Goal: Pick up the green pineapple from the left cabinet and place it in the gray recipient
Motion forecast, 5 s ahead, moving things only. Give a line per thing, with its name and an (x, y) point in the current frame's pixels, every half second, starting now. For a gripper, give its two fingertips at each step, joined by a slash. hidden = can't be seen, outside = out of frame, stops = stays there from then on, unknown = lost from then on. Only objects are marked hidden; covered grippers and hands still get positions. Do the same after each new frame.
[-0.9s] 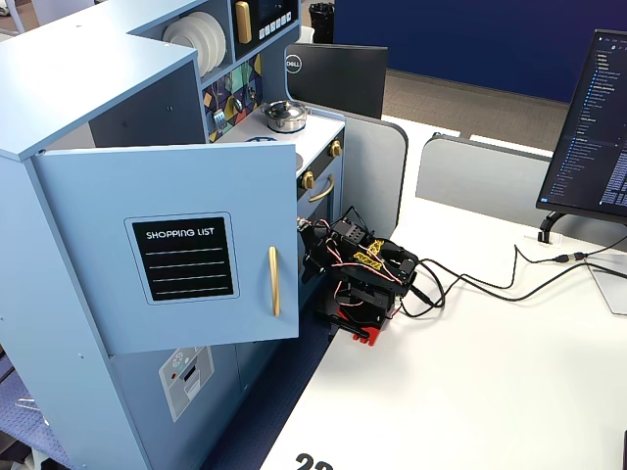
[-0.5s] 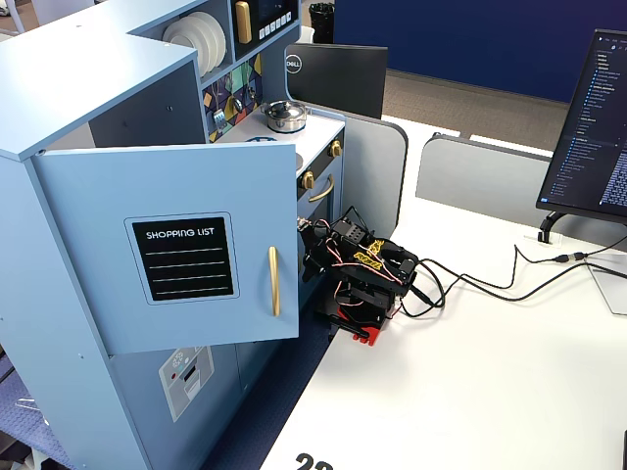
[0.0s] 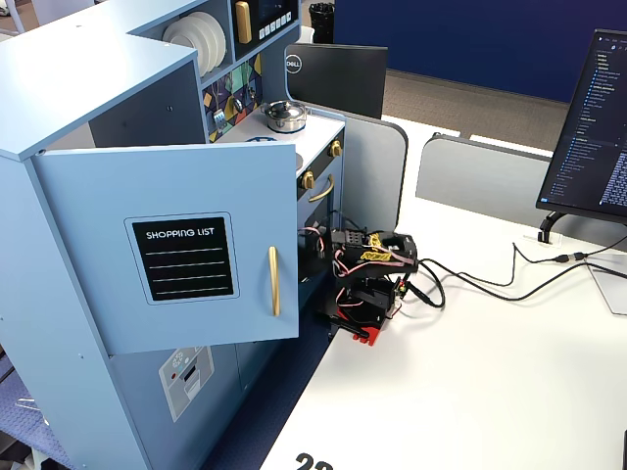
green toy pineapple: hidden hidden hidden hidden hidden hidden (249, 146) (219, 151) hidden hidden hidden
black robot gripper: (252, 275)/(253, 269) (236, 276)/(236, 257) (217, 273)/(218, 254) (198, 270)/(199, 252) (201, 251)/(204, 234) (237, 207)/(244, 192) (245, 159)/(254, 147) (221, 166)/(231, 150) (246, 180)/(257, 160) (259, 230)/(265, 218) (268, 269)/(271, 264)

